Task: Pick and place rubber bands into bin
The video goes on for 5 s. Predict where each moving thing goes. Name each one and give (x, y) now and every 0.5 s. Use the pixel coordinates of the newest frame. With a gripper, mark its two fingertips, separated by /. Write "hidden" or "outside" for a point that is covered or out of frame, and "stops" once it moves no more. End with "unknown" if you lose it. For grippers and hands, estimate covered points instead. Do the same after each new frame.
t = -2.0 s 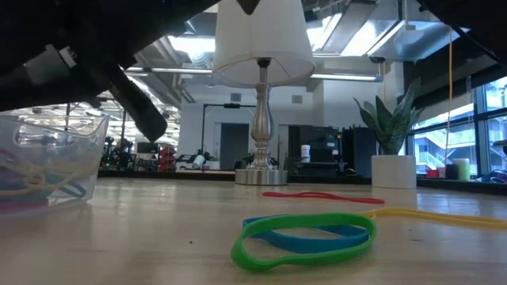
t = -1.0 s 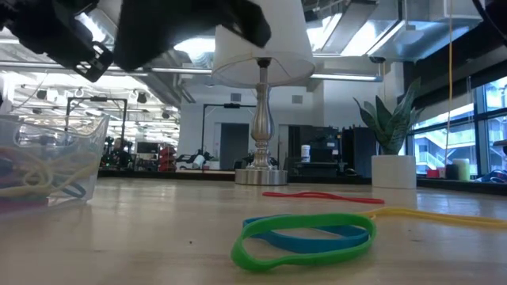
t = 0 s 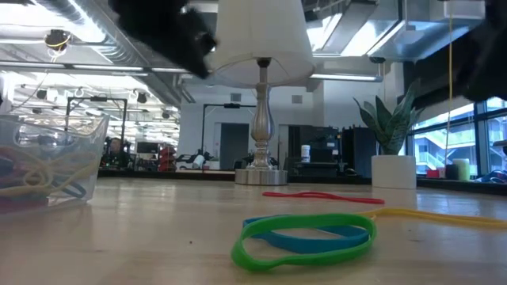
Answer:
blue rubber band: (306, 234) (306, 233) (307, 231) (294, 199) (267, 114) (194, 43) (49, 8) hidden hidden hidden hidden
green rubber band: (303, 241) (303, 241) (303, 240) (295, 238) (282, 237) stops
robot's left gripper: (206, 79)/(206, 79) (317, 127)/(317, 122) (289, 222)/(281, 231) (276, 226)/(276, 226) (284, 97)/(284, 97) (222, 36)/(222, 36) (75, 6)/(75, 6) outside outside outside (87, 2)/outside
robot's right gripper: (471, 100)/(470, 101) outside outside outside outside outside (434, 46)/(434, 46) (415, 38)/(415, 38) outside outside outside

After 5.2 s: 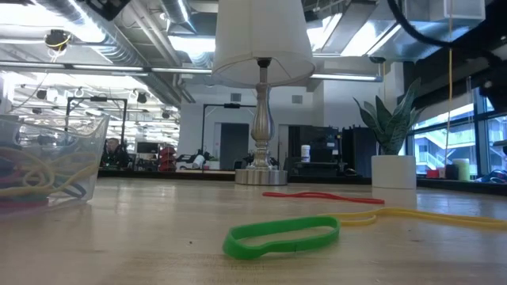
green rubber band: hidden hidden (347, 59) hidden hidden (17, 162) (32, 170) stops
robot's left gripper: outside (108, 32)/(108, 32) (109, 20)/(109, 20) (110, 21)/(109, 21) (110, 21)/(109, 21) (110, 21)/(109, 21) (110, 21)/(110, 21) (110, 21)/(110, 21) (138, 34)/(138, 34) (216, 51)/(215, 50) (287, 109)/(285, 105)
robot's right gripper: outside outside (211, 0)/(211, 0) (3, 3)/(3, 3) outside/(10, 101) (25, 83)/(62, 100) (125, 55)/(134, 60) (231, 109)/(231, 109) (396, 101)/(396, 101) outside outside

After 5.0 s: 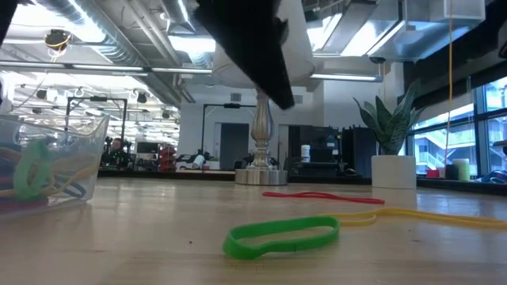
yellow rubber band: (415, 217) (415, 217) (415, 217) (386, 186) (253, 75) (84, 4) (41, 131) (39, 135) (38, 138) (38, 140) (34, 143)
robot's left gripper: (287, 109)/(285, 105) (344, 168)/(354, 172) (346, 240)/(351, 249) (332, 175)/(332, 175) (289, 3)/(289, 3) outside outside outside outside outside outside
robot's right gripper: outside outside outside outside outside outside (455, 72)/(455, 73) (438, 49)/(438, 49) (416, 58)/(416, 59) (404, 50)/(405, 51) (424, 61)/(424, 62)

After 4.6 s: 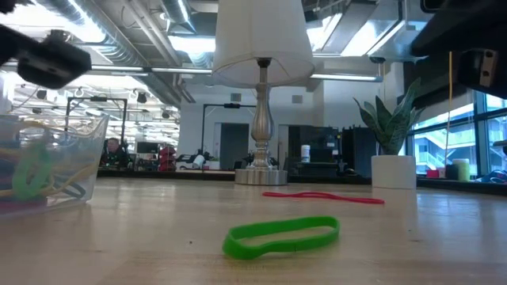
yellow rubber band: (38, 140) (33, 144) (29, 150) stops
robot's left gripper: outside outside outside (55, 53)/(52, 51) (124, 38)/(124, 38) (124, 47)/(124, 47) (126, 39)/(126, 39) (118, 26)/(118, 26) (113, 20)/(113, 19) stops
robot's right gripper: (413, 51)/(413, 52) (425, 64)/(425, 65) (426, 66)/(426, 67) (429, 76)/(429, 76) outside outside outside (478, 54)/(478, 54) outside outside outside

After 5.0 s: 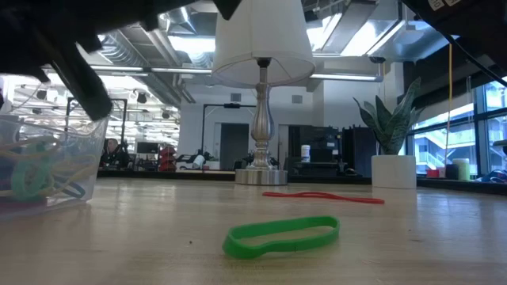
green rubber band: (282, 237) (282, 237) (282, 237) (282, 237) (282, 237) (282, 237) (282, 237) (282, 237) (282, 235) (284, 120) hidden
robot's left gripper: (112, 20)/(112, 20) (112, 20)/(112, 19) (112, 20)/(112, 19) (113, 20)/(112, 20) (137, 33)/(137, 33) (205, 31)/(205, 31) (291, 72)/(292, 68) (293, 196)/(297, 204) (293, 247)/(295, 257) (314, 111)/(314, 111) outside
robot's right gripper: outside outside outside (199, 70)/(199, 71) (329, 112)/(329, 112) outside outside outside outside outside outside

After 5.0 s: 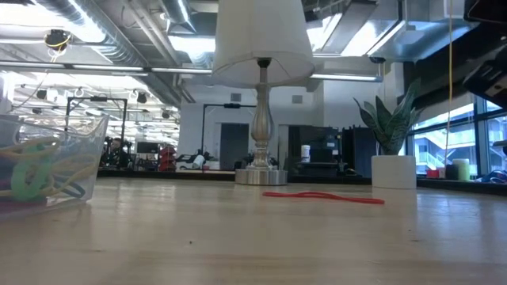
red rubber band: (323, 197) (323, 197) (323, 197) (323, 197) (323, 197) (323, 197) (323, 197) (323, 197) (290, 154) (207, 47) (36, 32)
robot's left gripper: outside outside outside outside (248, 5)/outside (229, 38)/(229, 38) (158, 24)/(158, 24) (139, 21)/(139, 21) (133, 30)/(133, 30) (128, 34)/(128, 34) (127, 33)/(127, 33)
robot's right gripper: outside (464, 74)/(464, 75) (418, 77)/(418, 78) (415, 84)/(414, 85) (393, 92)/(392, 93) (374, 85)/(374, 86) (324, 160)/(328, 161) (331, 215)/(338, 213) (331, 182)/(331, 182) (228, 22)/(228, 22) (51, 18)/(51, 18)

